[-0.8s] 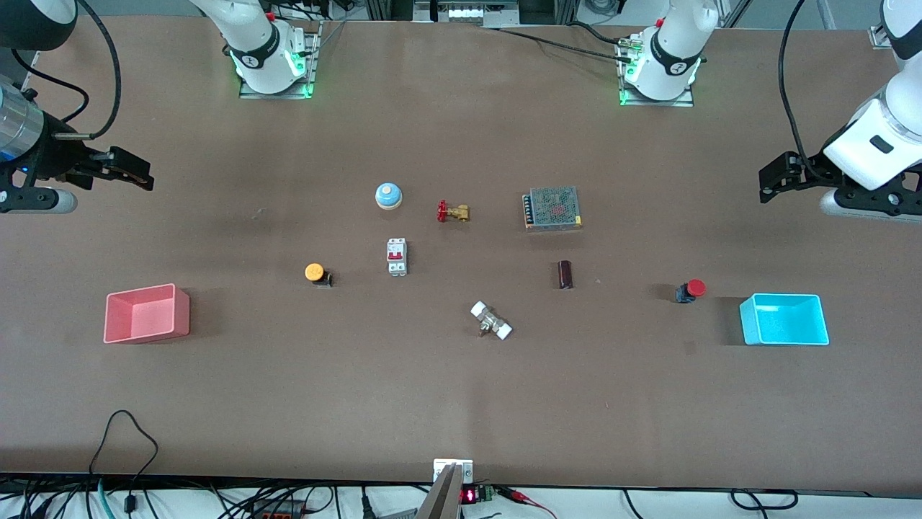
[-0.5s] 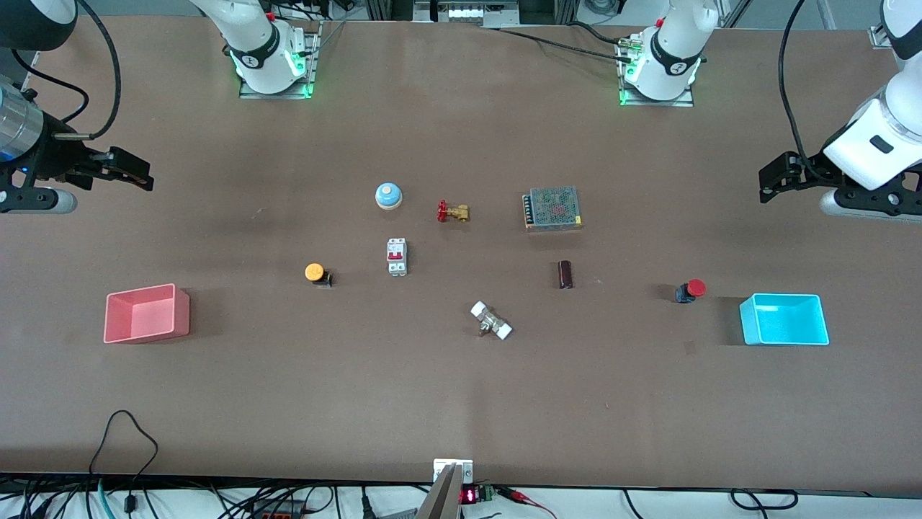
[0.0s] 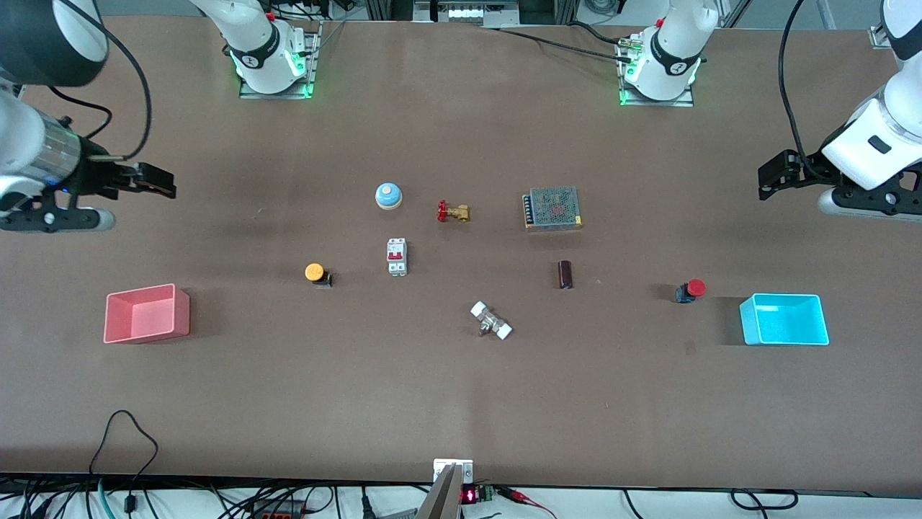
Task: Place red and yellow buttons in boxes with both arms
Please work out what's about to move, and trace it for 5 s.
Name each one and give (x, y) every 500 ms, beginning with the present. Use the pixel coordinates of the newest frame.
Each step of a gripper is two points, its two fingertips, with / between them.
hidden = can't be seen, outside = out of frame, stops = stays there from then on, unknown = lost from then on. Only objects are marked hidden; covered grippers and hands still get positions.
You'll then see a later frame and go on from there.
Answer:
yellow push button: (318, 274) (318, 274) (318, 274) (318, 274) (318, 274) (318, 274) (318, 274) (318, 274) (301, 277) (188, 277) (122, 296)
red push button: (690, 291) (690, 291) (690, 291) (690, 291) (690, 291) (693, 292) (734, 303) (776, 314) (791, 317) stops
robot's left gripper: (763, 195)/(822, 201) (749, 205)/(805, 210) (706, 269)/(751, 270) (674, 285)/(714, 286) (665, 289)/(702, 290) (671, 293)/(688, 294) (686, 305)/(701, 306) (751, 316)/(770, 319) (782, 314)/(800, 317) (772, 314)/(789, 316) (771, 314)/(788, 317)
robot's right gripper: (119, 194)/(171, 193) (177, 231)/(226, 227) (239, 256)/(282, 255) (272, 266)/(312, 264) (290, 275)/(328, 272) (295, 278)/(333, 273) (297, 279)/(334, 275) (310, 280)/(328, 278) (306, 282)/(323, 280) (192, 280)/(213, 276) (99, 295)/(119, 290)

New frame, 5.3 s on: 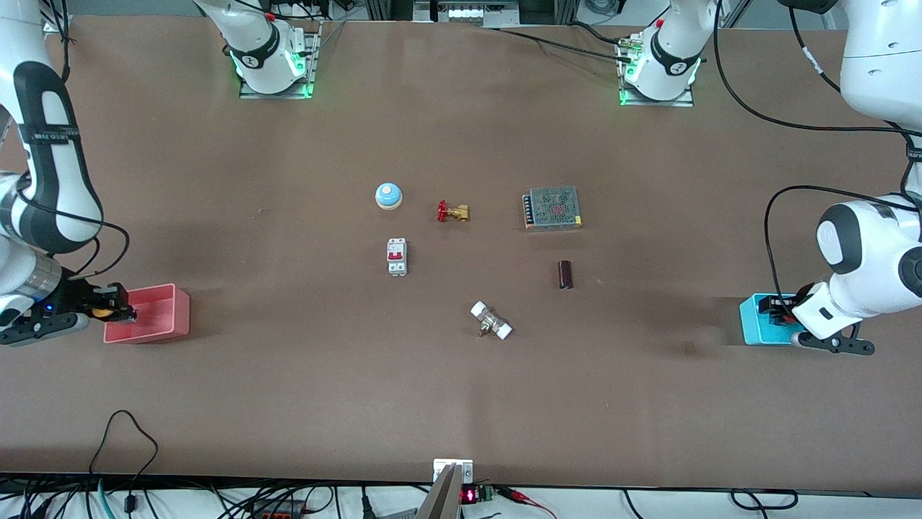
yellow push button: (107, 311) (121, 321) (130, 321) (140, 321) (148, 321) stops
robot's left gripper: (770, 314)/(787, 317) (769, 314)/(786, 316) (766, 313)/(783, 314) (760, 313)/(784, 315) (772, 317)/(815, 321) (792, 289)/(845, 298) (806, 232)/(866, 239) (800, 199)/(860, 202) (788, 190)/(848, 195) (786, 191)/(846, 196) (773, 190)/(834, 197)
robot's right gripper: (109, 317)/(129, 312) (121, 328)/(140, 323) (133, 330)/(152, 325) (139, 330)/(157, 325) (148, 326)/(165, 321) (139, 327)/(170, 318) (128, 324)/(163, 314) (95, 296)/(139, 282) (96, 235)/(154, 230) (97, 207)/(157, 202) (88, 207)/(149, 203)

